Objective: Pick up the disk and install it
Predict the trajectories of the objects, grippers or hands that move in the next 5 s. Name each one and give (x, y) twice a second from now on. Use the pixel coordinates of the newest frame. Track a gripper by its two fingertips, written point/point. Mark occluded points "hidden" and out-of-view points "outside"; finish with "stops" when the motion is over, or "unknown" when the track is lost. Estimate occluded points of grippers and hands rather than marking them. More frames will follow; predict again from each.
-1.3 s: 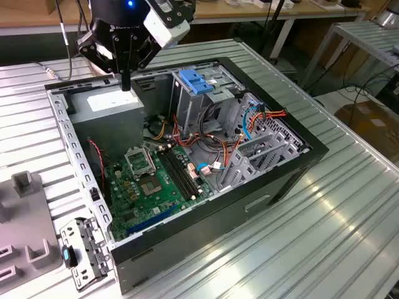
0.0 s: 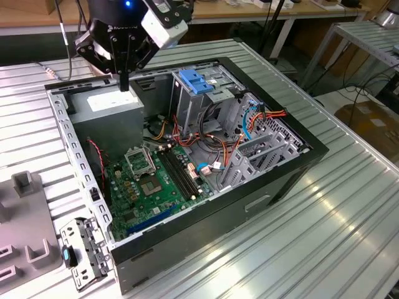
gripper: (125, 90)/(125, 90) (124, 90)/(124, 90) (123, 90)/(123, 90) (121, 91)/(121, 91) (121, 91)/(121, 91) (119, 91)/(118, 91) (112, 93)/(112, 93) (111, 93)/(110, 93) (111, 93)/(110, 93) (108, 94)/(108, 94) (105, 94)/(105, 94)

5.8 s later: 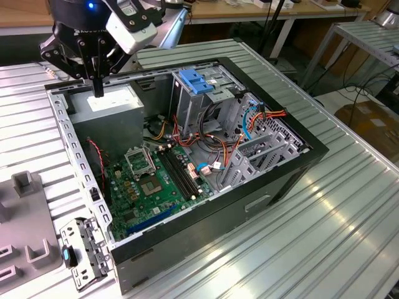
gripper: (101, 95)/(101, 95) (98, 96)/(98, 96) (95, 97)/(95, 97) (93, 98)/(92, 98) (90, 99)/(90, 99) (88, 100)/(87, 100) (85, 100)/(85, 100) (83, 101)/(83, 101) (81, 102)/(81, 102) (78, 103)/(78, 103) (73, 105)/(73, 105)

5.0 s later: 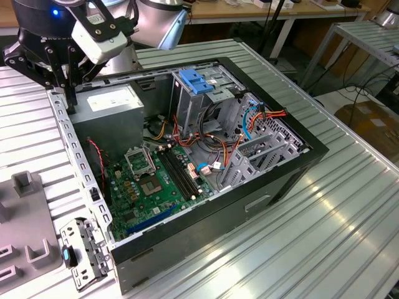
gripper: (73, 105)/(73, 105) (68, 106)/(67, 106) (64, 107)/(63, 108) (60, 109)/(59, 109) (55, 111)/(54, 111) (50, 112)/(50, 112) (47, 113)/(46, 113) (43, 115)/(43, 115) (38, 117)/(37, 117) (32, 119)/(32, 119) (28, 120)/(28, 120)

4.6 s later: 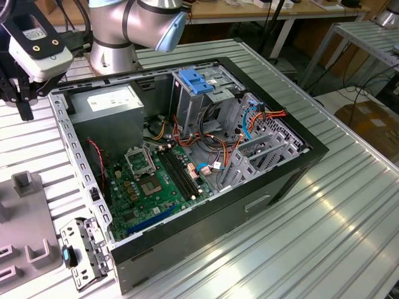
gripper: (31, 119)/(31, 119) (27, 121)/(27, 121) (22, 123)/(22, 123) (19, 124)/(18, 124) (12, 126)/(12, 126) outside outside outside outside stops

